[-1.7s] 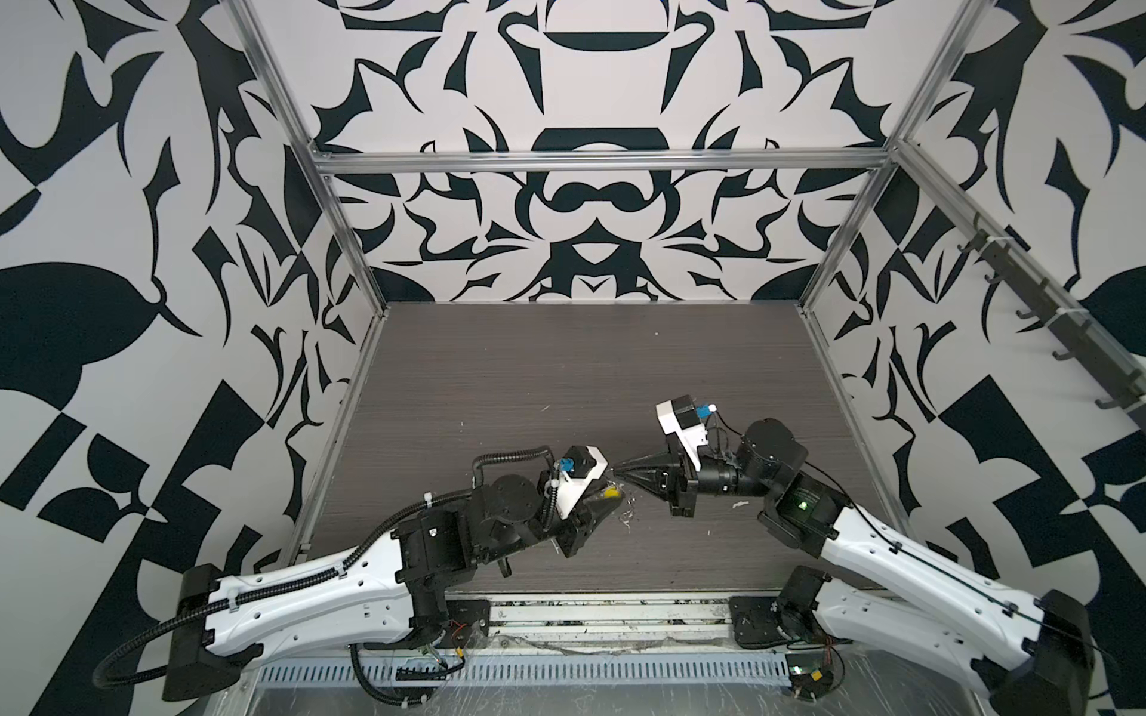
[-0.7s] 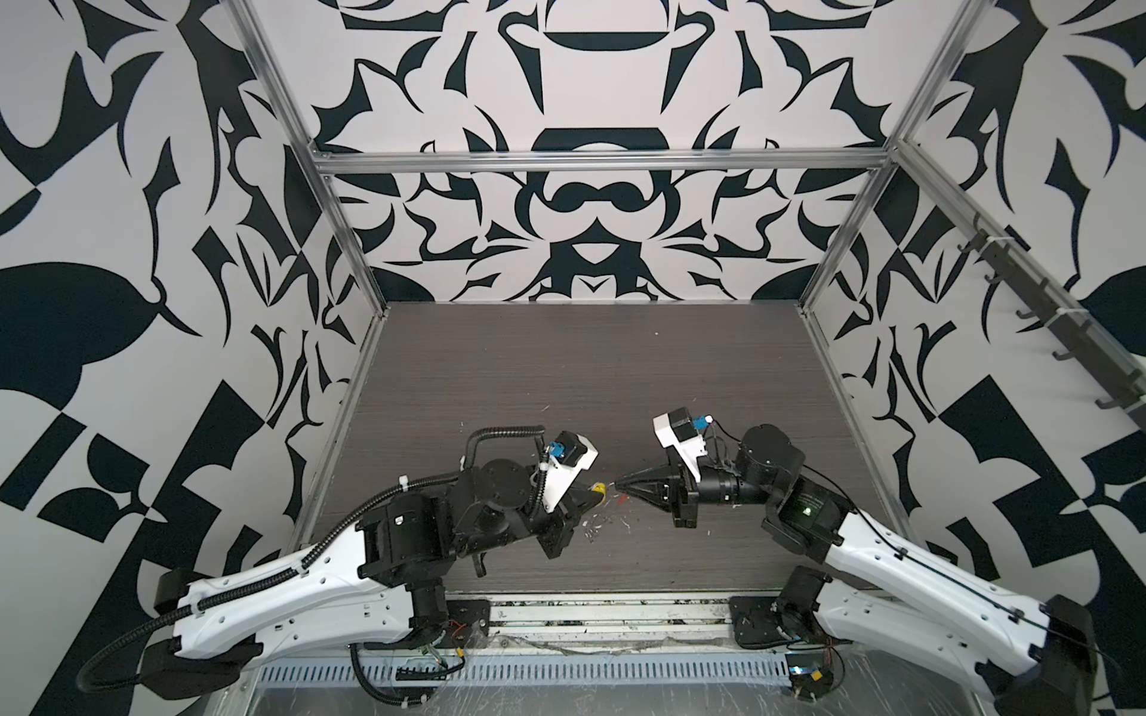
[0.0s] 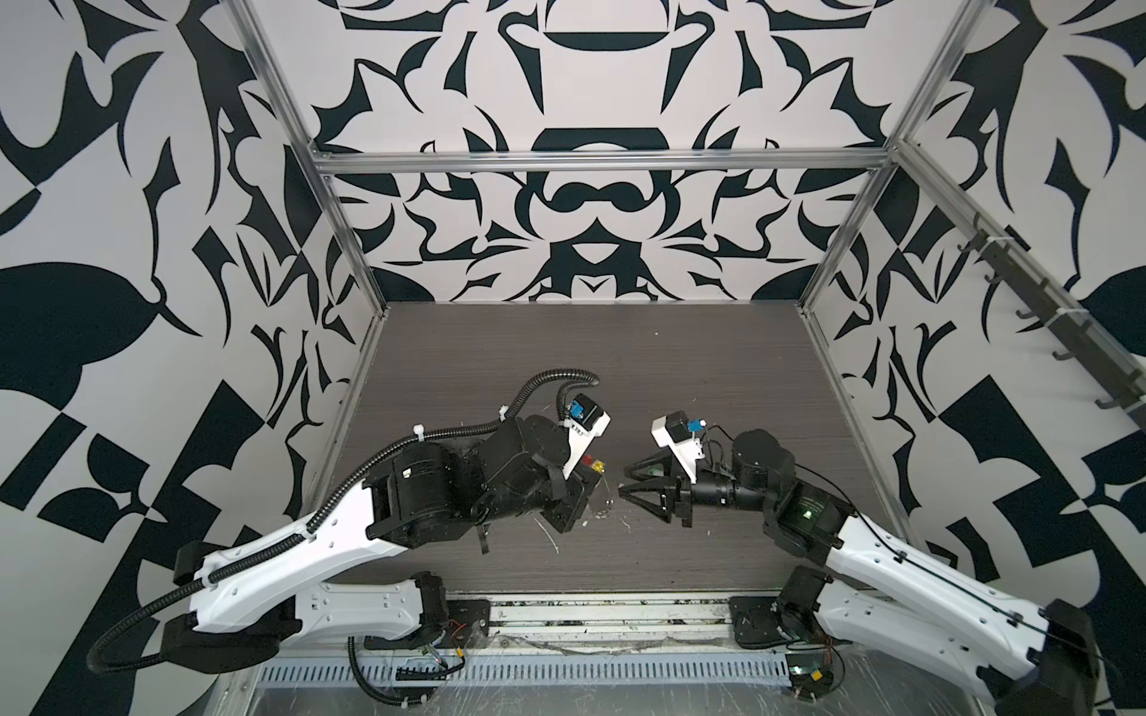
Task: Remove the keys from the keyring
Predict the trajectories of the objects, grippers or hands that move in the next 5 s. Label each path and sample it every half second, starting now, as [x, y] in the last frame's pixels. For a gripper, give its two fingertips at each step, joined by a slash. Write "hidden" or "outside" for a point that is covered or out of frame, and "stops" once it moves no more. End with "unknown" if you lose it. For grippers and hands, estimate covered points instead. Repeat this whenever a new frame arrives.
metal keyring with red tab: [593, 492] [586, 491] [581, 493] [582, 499] [588, 500] [601, 498] [611, 505] [613, 513] [614, 518] [614, 522] [613, 528]
yellow-capped key: [596, 467] [594, 461] [593, 459] [596, 468] [602, 480] [606, 488] [600, 495] [591, 499] [589, 499] [589, 499] hidden
robot's left gripper: [596, 475]/[597, 476] [594, 468]/[595, 469] [593, 467]/[595, 468] [597, 469]/[598, 470] [597, 479]/[598, 480] [610, 491]/[611, 491] [601, 494]/[602, 495] [592, 497]/[593, 498] [590, 497]/[591, 499] [590, 497]/[591, 498] [586, 465]/[593, 469]
robot's right gripper: [622, 493]/[625, 473] [630, 486]/[639, 455] [609, 488]/[617, 456] [593, 495]/[606, 449] [592, 491]/[603, 452] [591, 500]/[594, 477] [600, 501]/[600, 501] [603, 510]/[603, 510] [602, 513]/[602, 513] [601, 514]/[601, 514] [601, 531]/[601, 531]

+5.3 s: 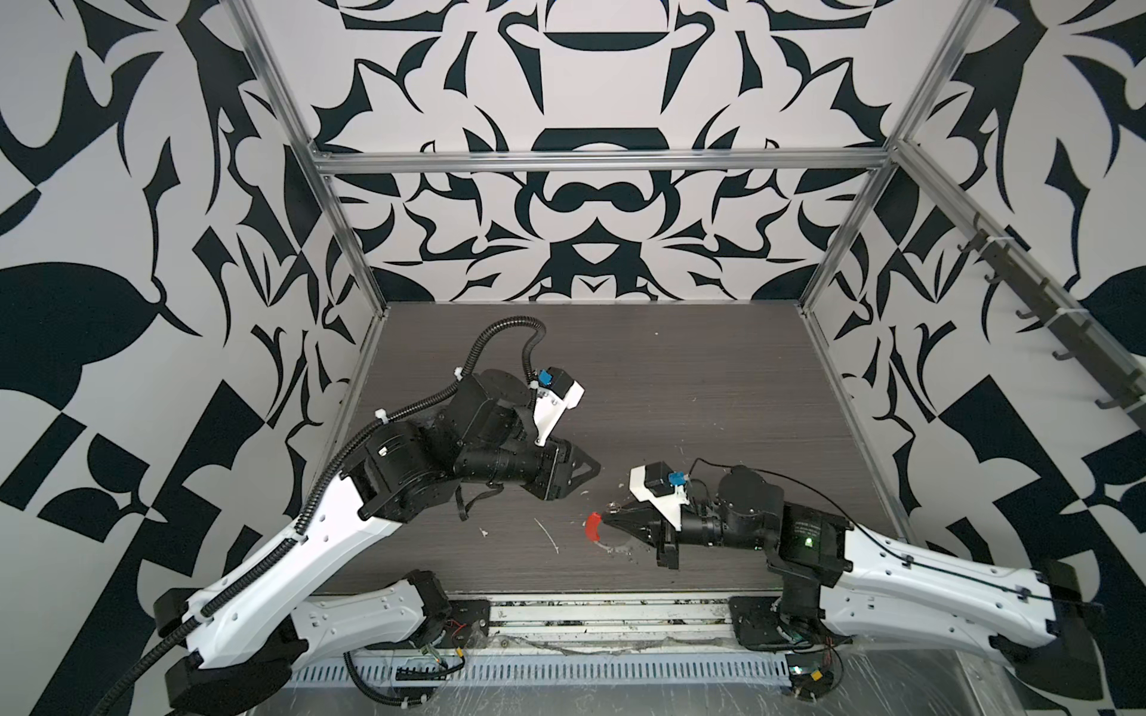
metal keyring with red tab: [612, 532] [605, 508] [602, 501] [600, 496] [599, 494] [597, 494] [596, 494] [596, 494] [597, 484] [602, 469] [604, 463]
robot's left gripper: [583, 461]/[598, 468] [583, 472]/[602, 475] [585, 469]/[603, 464] [572, 454]/[587, 446] [592, 457]/[602, 449] [585, 456]/[599, 447] [582, 475]/[598, 463] [605, 462]/[607, 461] [575, 454]/[589, 446] [558, 462]/[576, 458] [574, 460]/[594, 471]
robot's right gripper: [604, 518]/[604, 518] [601, 492]/[601, 492] [599, 488]/[599, 488] [595, 484]/[595, 484] [589, 484]/[589, 484] [589, 480]/[590, 480] [588, 488]/[588, 488] [585, 487]/[585, 487] [589, 476]/[589, 476] [598, 459]/[598, 459] [600, 454]/[600, 454]

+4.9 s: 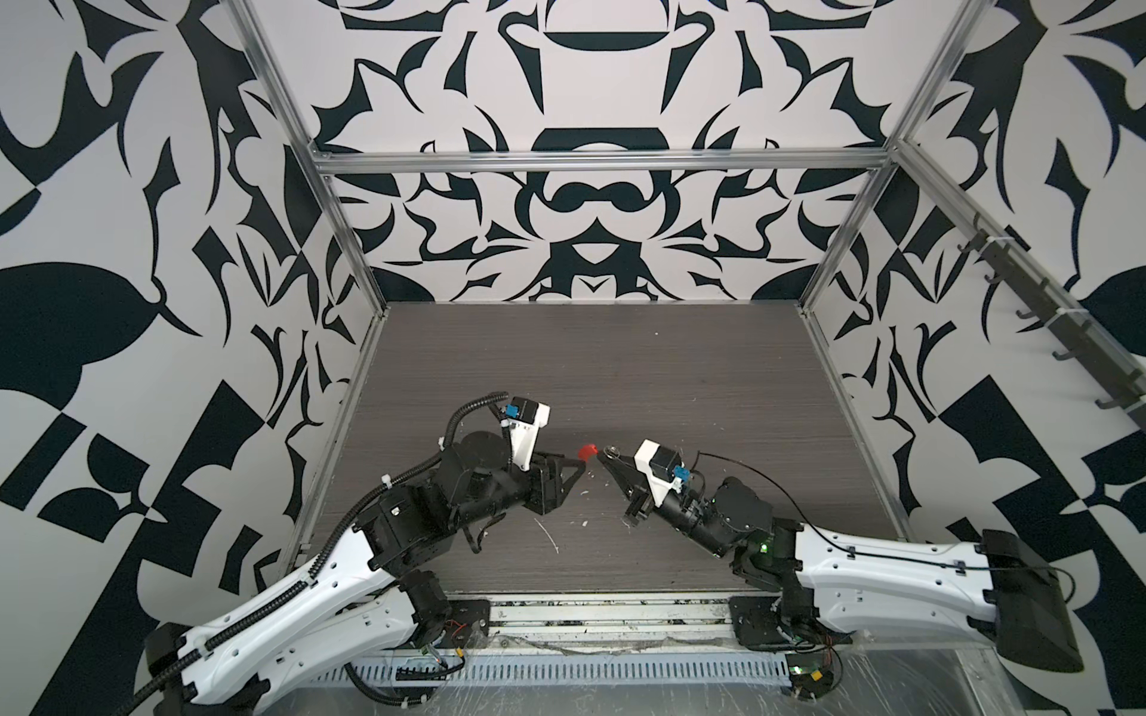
metal keyring with red tab: [603, 464] [607, 458] [601, 460] [596, 463] [595, 467] [596, 476] [600, 489] [601, 513] [596, 543] [594, 563] [595, 569]
yellow-capped key: hidden hidden hidden hidden hidden hidden [605, 489] [606, 512] [599, 542] [598, 563] [601, 567]
robot's left gripper: [565, 459]/[585, 466] [583, 450]/[604, 466] [573, 426]/[596, 442] [585, 428]/[599, 440] [590, 430]/[598, 437] [593, 432]/[601, 439] [593, 435]/[602, 443] [598, 450]/[605, 459] [609, 491]/[614, 503] [617, 512]/[620, 525] [617, 516]/[620, 529]
robot's right gripper: [600, 455]/[600, 455] [601, 447]/[601, 447] [596, 453]/[596, 453] [592, 455]/[592, 455] [593, 459]/[594, 458] [598, 479]/[601, 472] [620, 500]/[626, 477] [650, 510]/[654, 483] [637, 542]/[635, 510] [616, 569]/[606, 531] [614, 552]/[600, 518]

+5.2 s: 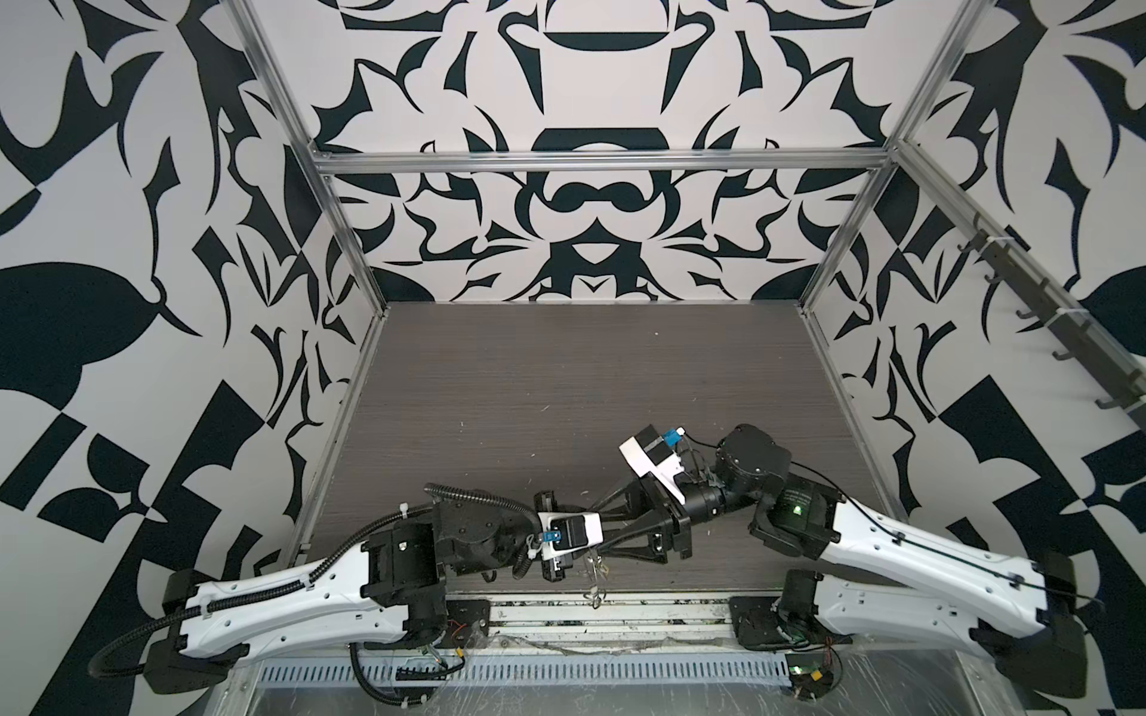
metal keyring with red tab: [595, 569] [593, 565] [591, 560] [593, 550] [613, 515] [616, 494] [611, 512] [618, 504] [621, 499] [615, 508] [625, 504]
yellow-capped key: [600, 567] [599, 564] [597, 561] [600, 551] [620, 513] [631, 490] [625, 502] stops
robot's left gripper: [617, 516]/[620, 529] [609, 507]/[612, 520] [607, 500]/[611, 513] [604, 493]/[608, 505] [599, 475]/[609, 496] [579, 460]/[596, 484] [587, 442]/[598, 460] [610, 475]/[614, 488] stops
robot's right gripper: [604, 552]/[590, 522] [603, 557]/[589, 533] [596, 551]/[591, 542] [604, 538]/[604, 538] [610, 495]/[610, 495] [630, 474]/[630, 474] [625, 484]/[625, 484] [624, 486]/[624, 486] [623, 484]/[623, 484] [638, 482]/[640, 459] [629, 486]/[631, 465]

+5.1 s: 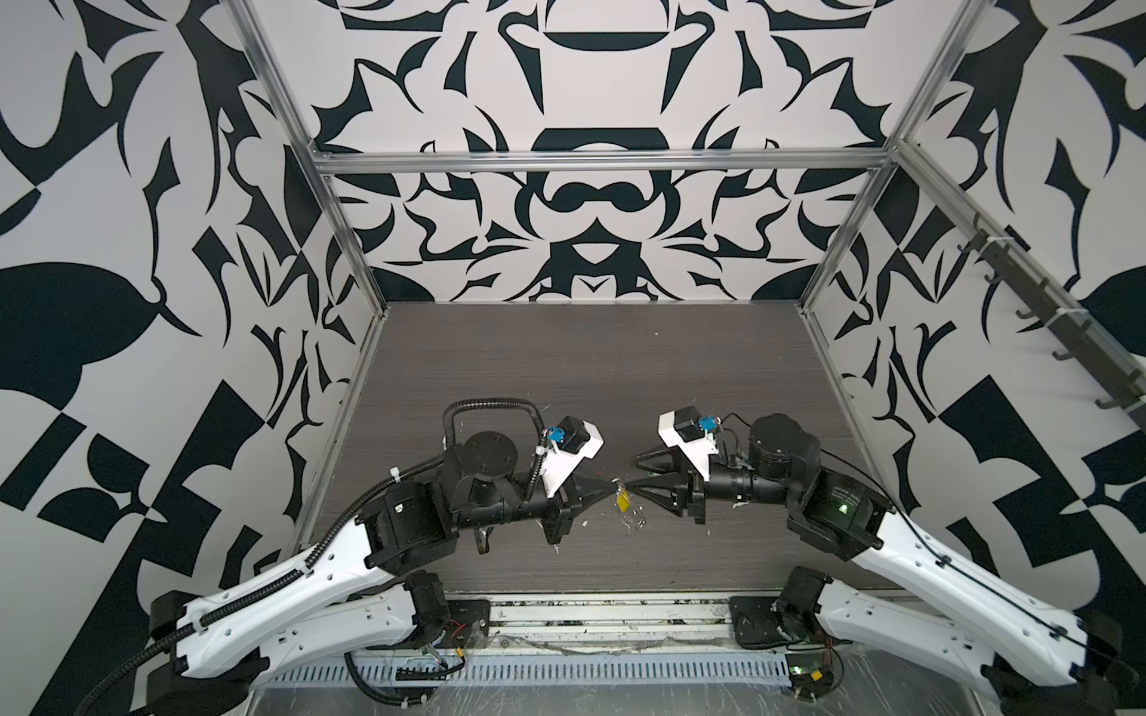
metal keyring with red tab: [627, 503] [619, 509] [612, 516] [607, 509] [602, 499] [591, 499] [591, 492] [601, 497] [601, 508] stops
yellow-capped key: [623, 503] [614, 509] [618, 514] [619, 503] [618, 487] [604, 493] [600, 489] [607, 497] [614, 504] [610, 508] [606, 508]
robot's right gripper: [628, 487]/[630, 465] [625, 507]/[623, 477] [637, 497]/[635, 470] [636, 492]/[636, 468] [630, 484]/[632, 463] [625, 478]/[627, 459] [604, 521]/[603, 503] [606, 525]/[606, 501] [633, 505]/[635, 479] [614, 494]/[616, 473] [611, 495]/[611, 490]

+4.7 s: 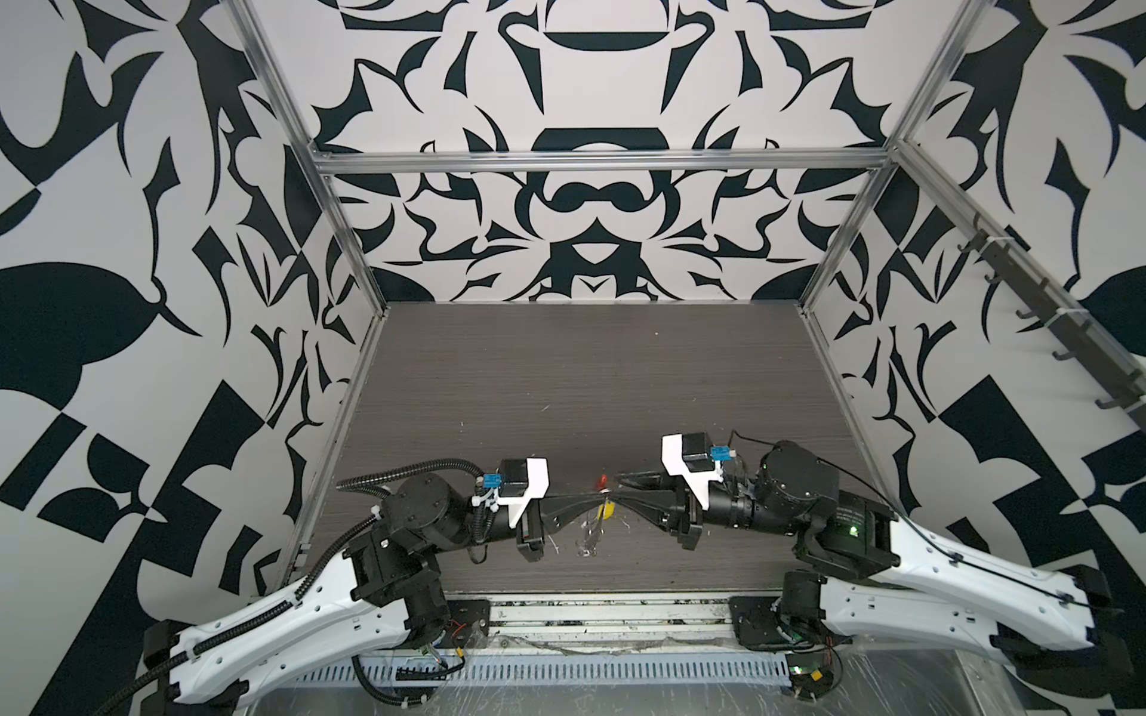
metal keyring with red tab: [596, 512] [605, 506] [597, 511] [589, 515] [593, 510] [595, 502] [605, 514] [615, 526] stops
yellow-capped key: [607, 510] [603, 508] [598, 512] [598, 512] [599, 510] [613, 504] [621, 497] [629, 490] [625, 488] [618, 486] [611, 485]
robot's left gripper: [605, 496]/[605, 497] [603, 494]/[603, 494] [593, 497]/[594, 497] [596, 498]/[596, 499] [600, 497]/[600, 498] [599, 490]/[599, 490] [602, 488]/[602, 488] [614, 503]/[614, 503] [623, 511]/[623, 511] stops
robot's right gripper: [613, 496]/[614, 479] [612, 498]/[612, 486] [615, 515]/[615, 483] [599, 525]/[599, 493] [600, 511]/[600, 503] [612, 502]/[612, 501] [625, 490]/[626, 489] [628, 490]/[628, 489] [621, 496]/[621, 495] [610, 503]/[609, 490] [595, 501]/[594, 474]

